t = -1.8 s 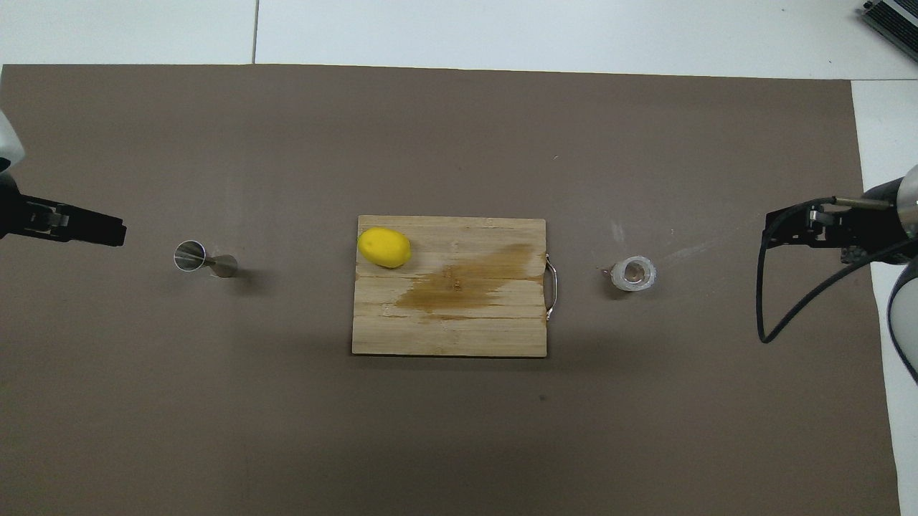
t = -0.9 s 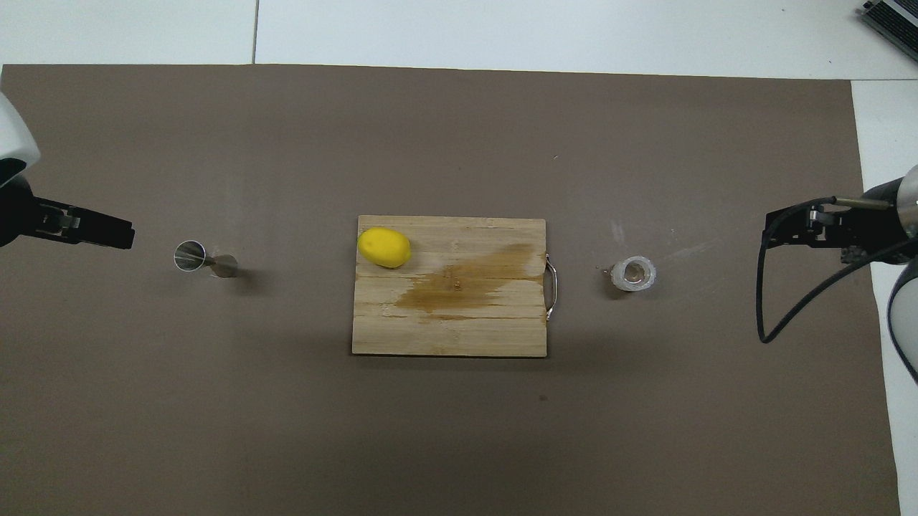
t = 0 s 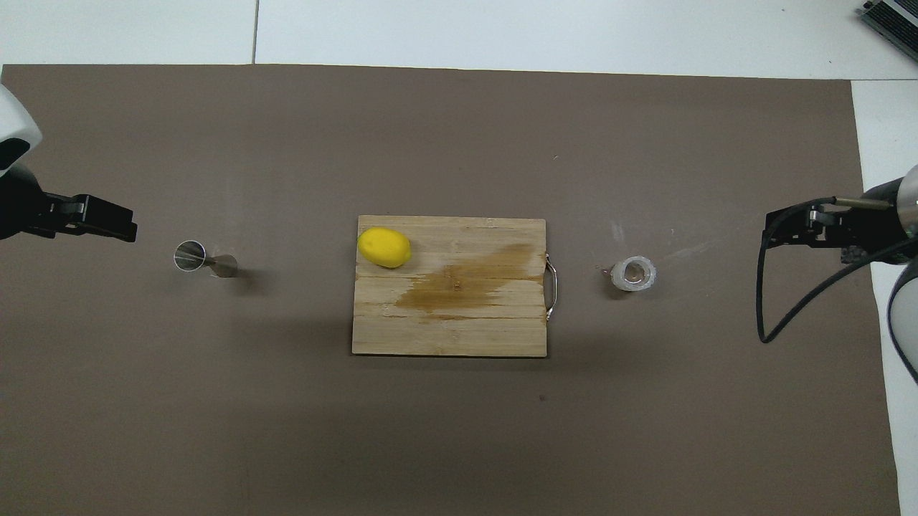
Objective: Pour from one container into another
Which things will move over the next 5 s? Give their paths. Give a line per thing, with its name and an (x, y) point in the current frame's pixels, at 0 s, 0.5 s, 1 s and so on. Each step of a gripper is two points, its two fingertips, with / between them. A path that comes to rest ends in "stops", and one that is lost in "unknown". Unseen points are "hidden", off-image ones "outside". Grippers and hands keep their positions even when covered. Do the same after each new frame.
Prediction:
robot's left gripper: (130, 232)/(54, 229) (114, 230)/(53, 257) (119, 232)/(74, 277) (121, 228)/(97, 284) (153, 231)/(138, 284) (173, 238)/(162, 290) (187, 233)/(180, 286) (193, 233)/(187, 285) (199, 229)/(194, 282) stops

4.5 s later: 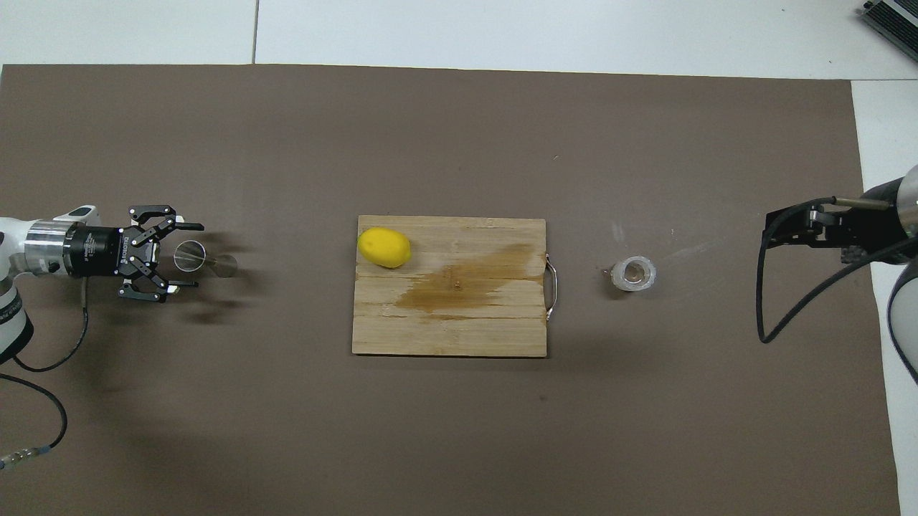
steel jigger: (205, 261) (205, 261) (205, 261) (205, 261) (205, 261) (205, 261) (205, 261) (205, 262) (208, 260) (226, 250) (252, 235)
robot's left gripper: (201, 229)/(196, 281) (204, 231)/(199, 278) (206, 234)/(201, 275) (207, 238)/(204, 273) (208, 242)/(205, 274) (209, 244)/(206, 275) (211, 248)/(208, 273) (211, 250)/(209, 272) (211, 248)/(209, 270) (233, 235)/(231, 258) (268, 218)/(266, 242)

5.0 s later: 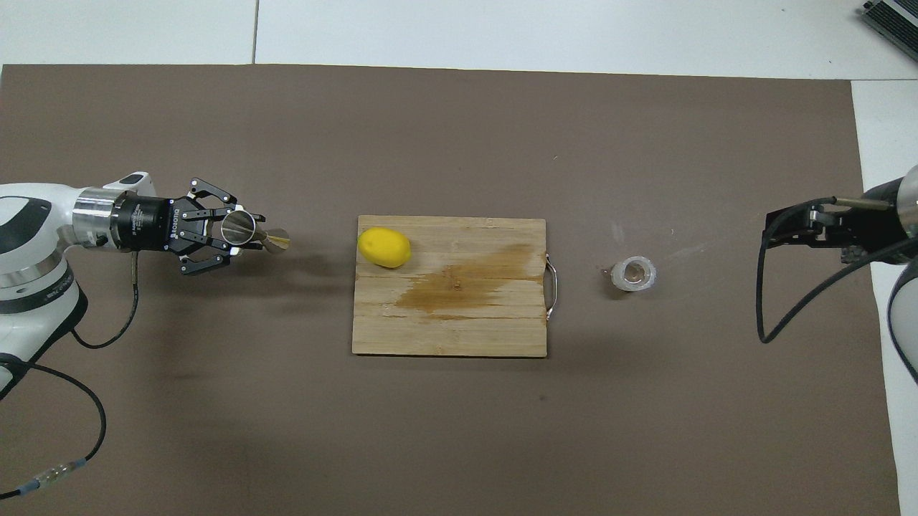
steel jigger: (254, 234) (329, 231) (391, 237) (430, 243) (437, 258) (444, 271) (450, 277) stops
robot's left gripper: (272, 217)/(270, 242) (345, 218)/(345, 242) (404, 221)/(405, 245) (441, 232)/(445, 255) (450, 250)/(454, 272) (450, 255)/(454, 277) (456, 264)/(459, 285) (458, 266)/(461, 287) (457, 265)/(460, 290) (447, 251)/(455, 304) (444, 248)/(452, 301)

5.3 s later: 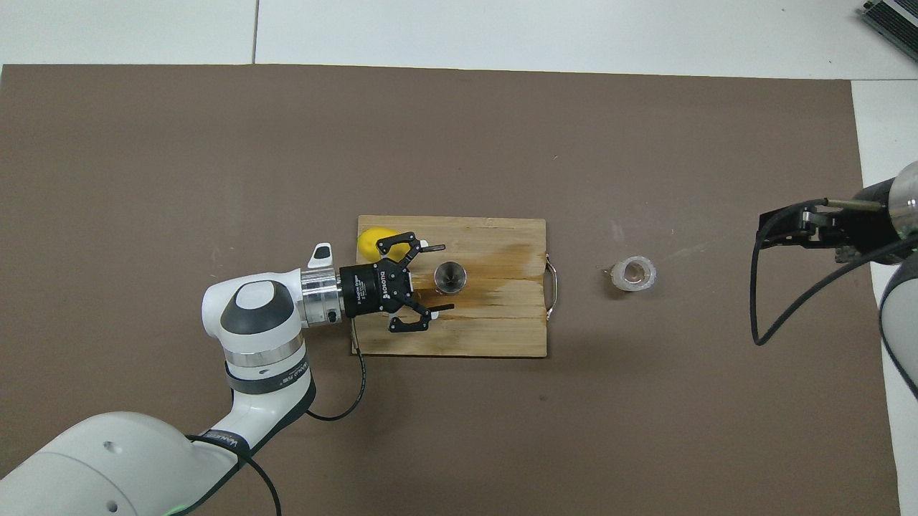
small translucent cup: (633, 274) (633, 274) (633, 274) (633, 274) (633, 274) (633, 274) (632, 274) (630, 274) (599, 263) (565, 252) (539, 249)
robot's left gripper: (439, 245)/(447, 298) (405, 239)/(409, 294) (365, 227)/(360, 286) (315, 209)/(297, 270) (271, 186)/(243, 244) (219, 162)/(174, 209) (174, 169)/(110, 187) (140, 181)/(66, 180) (129, 203)/(50, 196) (138, 194)/(59, 186) (126, 218)/(47, 205)
robot's right gripper: (833, 257)/(757, 245) (799, 252)/(728, 264) (747, 238)/(701, 281) (696, 239)/(677, 291) (657, 248)/(650, 299) (651, 254)/(647, 303) (631, 253)/(628, 301) (626, 261)/(624, 289) (606, 252)/(604, 280) (569, 237)/(563, 266) (546, 233)/(539, 264)

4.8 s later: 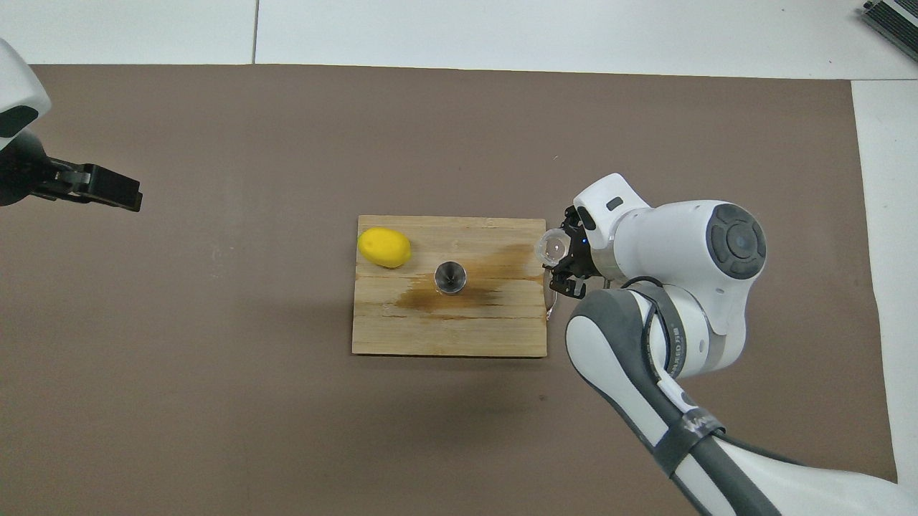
small translucent cup: (554, 248) (513, 251) (502, 252) hidden hidden (501, 257) (493, 257) (485, 257) stops
robot's left gripper: (134, 203)/(55, 193) (119, 238)/(39, 225) (109, 235)/(30, 225) (112, 236)/(33, 225) (113, 235)/(35, 225) (115, 235)/(36, 225) (116, 235)/(38, 225) (117, 235)/(39, 225) stops
robot's right gripper: (555, 234)/(548, 265) (522, 236)/(513, 268) (516, 235)/(507, 268) (514, 228)/(506, 261) (502, 231)/(498, 264) (501, 239)/(500, 272) (493, 236)/(494, 269) (484, 235)/(488, 268) (483, 232)/(488, 265) (485, 230)/(491, 262) (479, 237)/(486, 268)

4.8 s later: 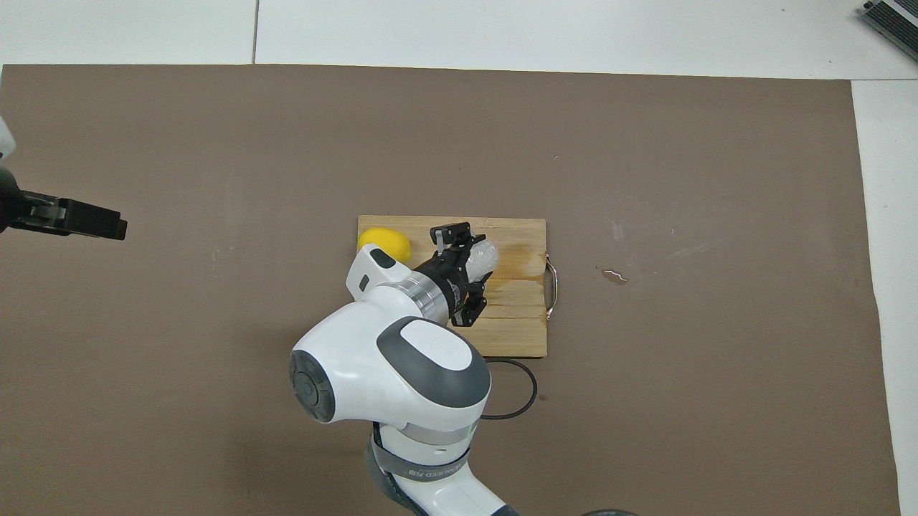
small translucent cup: (480, 259) (481, 259) (485, 259) (489, 260) (493, 260) (503, 257) (538, 257) (571, 258) (598, 267) (616, 277) (618, 275)
robot's right gripper: (480, 235)/(487, 267) (480, 237)/(487, 268) (483, 235)/(490, 266) (488, 238)/(491, 271) (493, 240)/(491, 272) (518, 242)/(511, 275) (546, 242)/(541, 273) (583, 248)/(584, 278) (606, 263)/(608, 291) (611, 264)/(613, 292) (614, 261)/(615, 289)

